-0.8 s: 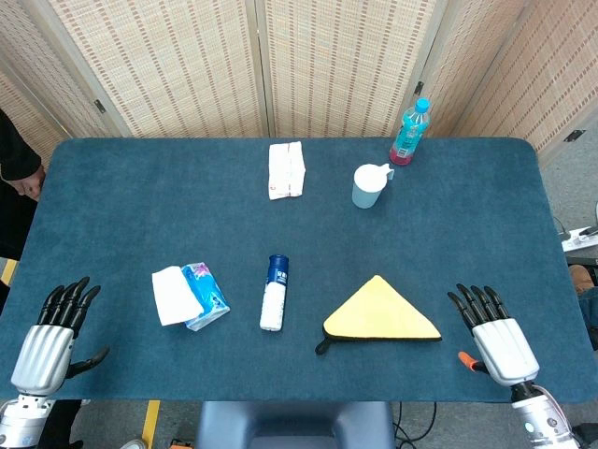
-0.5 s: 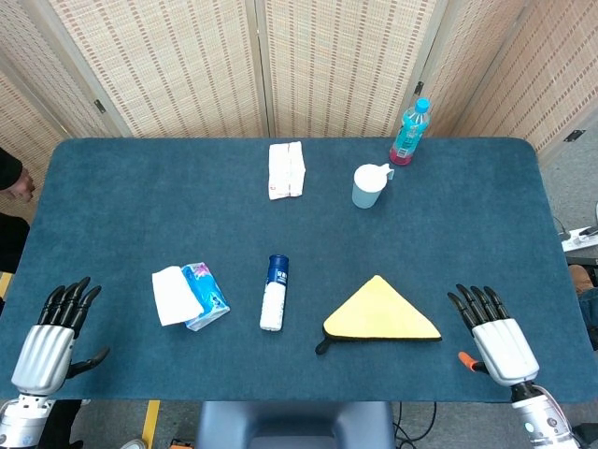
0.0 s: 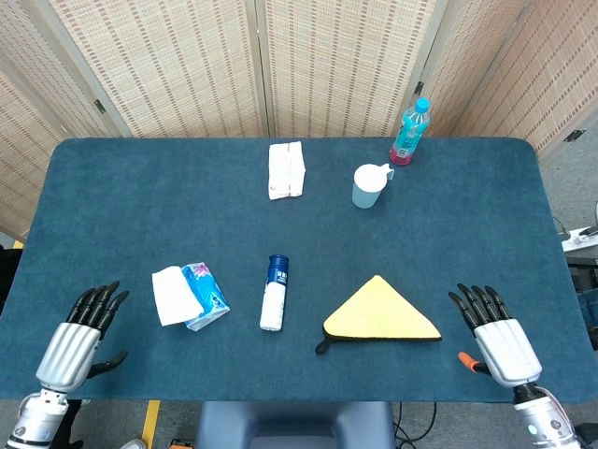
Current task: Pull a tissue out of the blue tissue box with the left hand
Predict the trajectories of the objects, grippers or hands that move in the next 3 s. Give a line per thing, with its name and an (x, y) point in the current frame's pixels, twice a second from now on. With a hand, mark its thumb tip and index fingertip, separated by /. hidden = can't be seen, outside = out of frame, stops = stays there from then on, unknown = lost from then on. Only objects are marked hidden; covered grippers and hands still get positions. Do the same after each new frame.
white tissue: (176, 296) (176, 296) (178, 295) (179, 295) (181, 290) (178, 288) (156, 289)
left robot hand: (126, 354)/(128, 293) (165, 340)/(176, 287) (169, 326)/(176, 296) (172, 311)/(177, 305) (161, 289)/(166, 285) (145, 275)/(150, 271) (114, 286)/(121, 283)

